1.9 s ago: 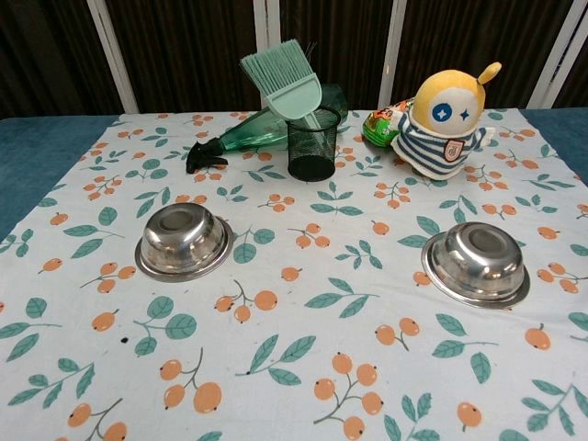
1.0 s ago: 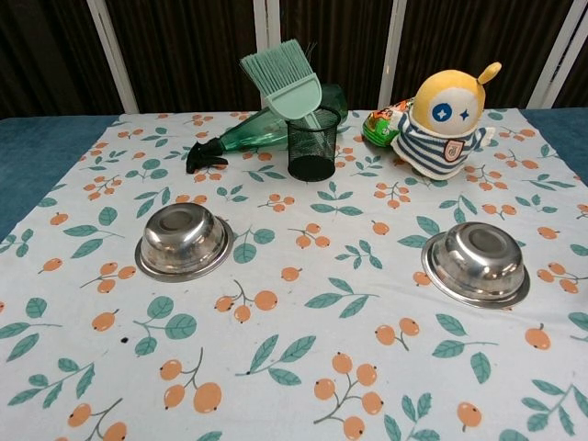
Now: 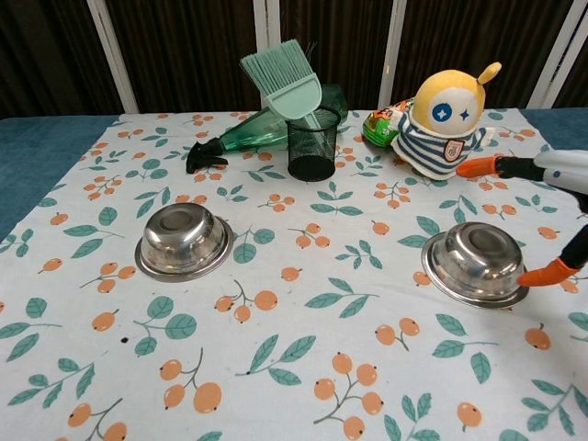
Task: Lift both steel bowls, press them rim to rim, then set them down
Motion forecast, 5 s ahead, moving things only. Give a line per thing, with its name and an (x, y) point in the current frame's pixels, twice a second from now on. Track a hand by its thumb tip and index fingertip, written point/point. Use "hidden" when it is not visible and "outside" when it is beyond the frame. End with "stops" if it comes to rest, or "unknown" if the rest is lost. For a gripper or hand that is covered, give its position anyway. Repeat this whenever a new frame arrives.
steel bowl: (476, 265) (476, 265) (476, 265) (476, 265) (475, 268) (469, 270) (471, 257) (500, 203) (548, 168) (568, 156) (573, 154)
left robot hand: outside outside outside outside outside outside outside outside (74, 243)/(120, 167) (160, 250)/(188, 183) (176, 264)/(204, 198)
right robot hand: (519, 280)/(458, 171) (498, 285)/(445, 188) (492, 297)/(439, 204) (488, 299)/(436, 212) (483, 308)/(433, 230) (474, 307)/(428, 235) (476, 294)/(429, 221) (503, 243)/(457, 168) (554, 209)/(505, 131) (574, 198)/(526, 121) (580, 196)/(533, 121)

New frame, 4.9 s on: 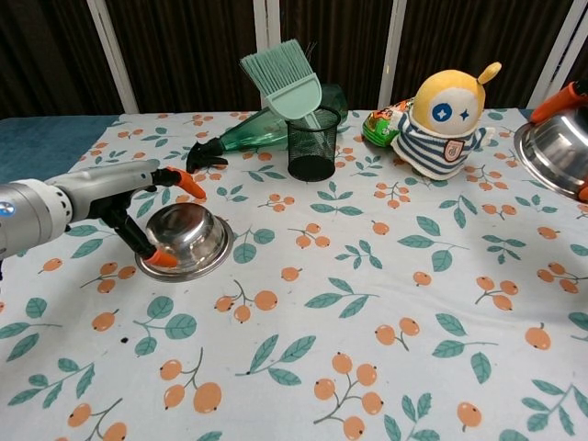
steel bowl: (184, 242) (184, 242) (184, 246) (187, 247) (187, 245) (197, 220) (186, 130) (185, 76) (217, 71) (238, 64) (248, 67)
steel bowl: (572, 153) (578, 158) (581, 157) (582, 158) (582, 158) (569, 147) (510, 114) (418, 60) (354, 43) (322, 55) (301, 76)
left robot hand: (175, 262)/(204, 197) (178, 273)/(204, 204) (179, 277)/(204, 209) (184, 279)/(209, 210) (185, 275)/(208, 208) (196, 246)/(211, 179) (188, 140)/(184, 98) (188, 80)/(175, 52) (221, 78)/(205, 48) (246, 70)/(225, 39) (259, 74)/(238, 40)
right robot hand: (580, 195)/(532, 119) (582, 200)/(537, 125) (586, 199)/(541, 124) (586, 200)/(542, 125) (586, 200)/(542, 125) (574, 189)/(528, 113) (512, 148)/(472, 77) (415, 53)/(410, 23) (341, 13)/(359, 4) (301, 35)/(324, 18) (279, 62)/(302, 39)

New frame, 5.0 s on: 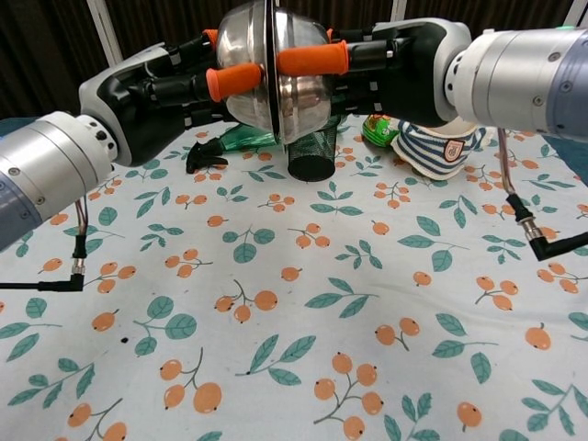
steel bowl: (248, 67) (236, 66) (247, 78) (250, 81) (253, 80) (252, 92) (211, 99) (135, 169) (150, 188) (206, 215) (219, 222)
steel bowl: (301, 76) (311, 67) (309, 79) (317, 77) (326, 69) (335, 72) (382, 74) (435, 158) (435, 186) (429, 182) (444, 198)
left robot hand: (259, 74)/(238, 40) (246, 79)/(223, 38) (257, 95)/(235, 47) (259, 100)/(237, 50) (264, 101)/(240, 49) (264, 116)/(243, 52) (215, 136)/(213, 49) (128, 197)/(147, 125) (144, 210)/(158, 147) (203, 240)/(215, 175) (216, 248)/(231, 182)
right robot hand: (279, 62)/(302, 39) (289, 48)/(311, 31) (287, 58)/(310, 39) (296, 55)/(318, 37) (305, 48)/(326, 32) (315, 56)/(334, 32) (368, 74)/(377, 28) (441, 189)/(398, 120) (447, 223)/(396, 155) (438, 217)/(390, 152) (461, 230)/(407, 169)

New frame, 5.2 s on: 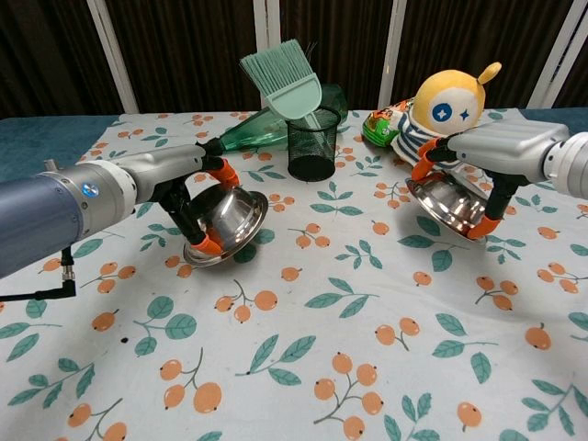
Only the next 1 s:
steel bowl: (224, 224) (219, 243) (219, 243)
steel bowl: (449, 204) (446, 219) (446, 219)
left robot hand: (220, 251)/(237, 185) (219, 243)/(235, 173) (115, 152)/(143, 65)
right robot hand: (469, 235)/(413, 176) (458, 235)/(399, 157) (550, 112)/(530, 9)

